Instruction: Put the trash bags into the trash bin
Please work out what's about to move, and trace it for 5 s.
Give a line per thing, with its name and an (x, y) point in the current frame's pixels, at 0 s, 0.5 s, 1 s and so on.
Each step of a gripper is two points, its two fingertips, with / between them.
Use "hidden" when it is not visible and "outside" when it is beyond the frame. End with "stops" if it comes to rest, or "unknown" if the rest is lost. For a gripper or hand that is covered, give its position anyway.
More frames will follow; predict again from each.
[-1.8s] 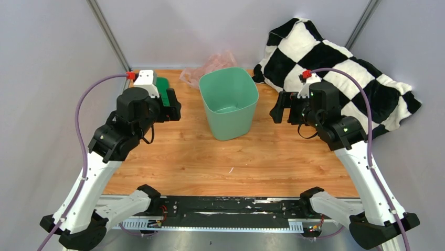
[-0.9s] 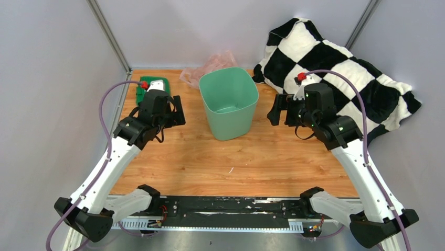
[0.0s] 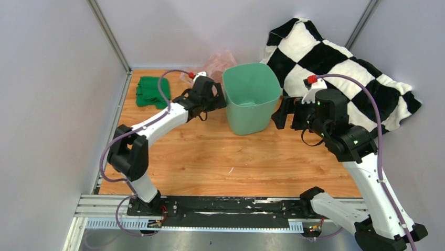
pink plastic trash bag: (216, 73) (216, 73) (216, 73) (215, 74) (210, 92) (203, 117) (200, 129) (199, 131) (198, 127) (203, 41) (188, 126)
green trash bin: (251, 98) (258, 97) (266, 96) (273, 95) stops
robot's left gripper: (207, 107)/(225, 103) (217, 97)/(235, 93) (177, 82)/(193, 73) (184, 85)/(189, 82) (187, 112)/(187, 112) (177, 142)/(178, 142) (167, 146)/(167, 146) (164, 143)/(164, 143) (168, 130)/(168, 130) (155, 47)/(155, 47) (164, 114)/(164, 114)
robot's right gripper: (272, 116)/(294, 114) (275, 117)/(297, 115) (275, 114)/(298, 111) (267, 116)/(288, 111) (250, 123)/(270, 114) (231, 129)/(250, 118) (207, 117)/(225, 105) (205, 113)/(220, 103) (211, 104)/(211, 104) (226, 38)/(226, 38) (205, 123)/(205, 123)

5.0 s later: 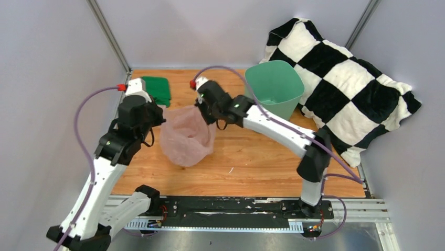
pink plastic trash bag: (186, 135) (194, 135) (204, 134) (216, 131) (219, 124) (215, 93) (186, 57) (178, 88) (184, 110) (189, 54) (182, 55)
robot's left gripper: (163, 109)/(163, 109) (162, 104)/(168, 102) (153, 129)/(170, 121) (168, 158)/(183, 148) (181, 157)/(190, 148) (188, 119)/(188, 119) (148, 42)/(148, 42) (141, 89)/(141, 89) (152, 88)/(152, 88) outside (160, 114)/(160, 114)
robot's right gripper: (205, 116)/(205, 116) (210, 86)/(210, 86) (215, 102)/(215, 102) (221, 105)/(221, 105) (229, 102)/(229, 102) (231, 83)/(231, 83) (235, 36)/(235, 36) (210, 97)/(210, 97) (217, 91)/(217, 91) (234, 28)/(234, 28) (196, 136)/(196, 136)

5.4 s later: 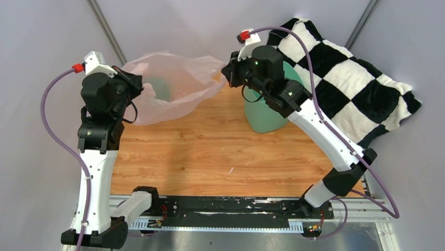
pink plastic trash bag: (172, 87) (179, 82) (193, 68) (178, 89) (171, 80) (178, 83) (171, 94) (159, 102) (150, 103) (150, 87) (163, 69)
green trash bin: (273, 95) (273, 95) (273, 95) (273, 95) (273, 95) (273, 95) (273, 95) (273, 95) (271, 95) (256, 104) (242, 111)
robot's left gripper: (141, 74)/(141, 74) (162, 64)/(162, 64) outside (144, 99)/(144, 99) (164, 53)/(164, 53) (155, 28)/(155, 28) (147, 35)/(147, 35) (131, 38)/(131, 38) (136, 38)/(136, 38) (128, 23)/(128, 23) outside
robot's right gripper: (220, 72)/(220, 72) (212, 80)/(212, 80) (235, 25)/(235, 25) (191, 137)/(191, 137) (233, 54)/(233, 54) (229, 67)/(229, 67) (231, 73)/(246, 67) (245, 91)/(262, 83) (246, 99)/(253, 96) (238, 106)/(238, 106) (219, 116)/(219, 116)

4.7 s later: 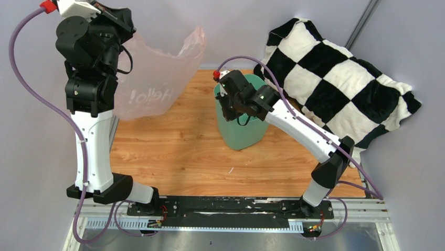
pink plastic trash bag: (154, 78) (172, 61) (185, 45) (209, 47) (237, 70) (246, 80) (250, 76) (250, 76) (251, 75) (256, 74) (255, 72)
robot's left gripper: (128, 9)/(128, 8) outside outside outside outside outside outside outside (266, 6)/(266, 6) (258, 27)/(258, 27) (235, 35)/(235, 35)
robot's right gripper: (225, 115)/(225, 115) (213, 110)/(220, 107) (248, 74)/(270, 68) (272, 63)/(295, 61) (288, 69)/(310, 64) (259, 100)/(274, 88) (228, 131)/(241, 114) (203, 136)/(213, 119) (227, 110)/(236, 106) (249, 106)/(257, 103) (239, 112)/(251, 107)

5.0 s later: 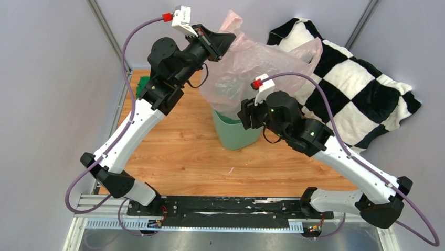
pink plastic trash bag: (255, 72) (255, 73) (257, 73) (254, 75) (255, 75) (259, 76) (261, 80) (254, 81) (251, 82) (246, 82) (244, 81)
robot's left gripper: (235, 35)/(235, 35) (242, 36)/(242, 36) (236, 34)/(236, 34) (231, 48)/(231, 48) (239, 41)/(239, 41) (247, 41)/(247, 41) (244, 52)/(244, 52) (224, 57)/(224, 57) (208, 73)/(208, 73) (192, 82)/(192, 82) (188, 84)/(188, 84)
robot's right gripper: (239, 113)/(250, 107) (222, 110)/(226, 107) (235, 109)/(238, 108) (239, 112)/(244, 110) (220, 102)/(227, 95) (221, 96)/(229, 92) (235, 108)/(243, 104) (236, 103)/(251, 94) (268, 116)/(288, 111) (261, 109)/(278, 108) (261, 100)/(277, 98)

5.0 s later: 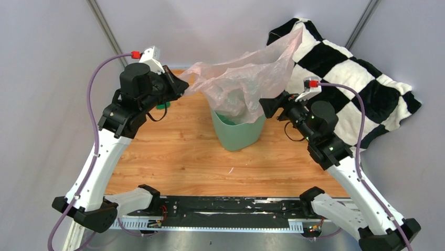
pink plastic trash bag: (244, 81) (239, 80) (243, 89) (243, 91) (242, 95) stops
robot's left gripper: (188, 84)/(188, 84) (187, 85)/(187, 85) (190, 86)/(190, 86) (198, 89)/(198, 89) (204, 95)/(204, 95) (197, 92)/(197, 92) (196, 92)/(196, 92) (196, 95)/(196, 95) (195, 95)/(195, 95) (193, 105)/(193, 105) (194, 112)/(194, 112)
robot's right gripper: (261, 99)/(276, 97) (246, 99)/(246, 99) (256, 109)/(266, 105) (258, 102)/(270, 93) (224, 86)/(236, 80) (241, 110)/(254, 103) (244, 90)/(260, 83) (280, 89)/(304, 84) (264, 90)/(284, 88) (281, 103)/(281, 103) (269, 108)/(285, 106)

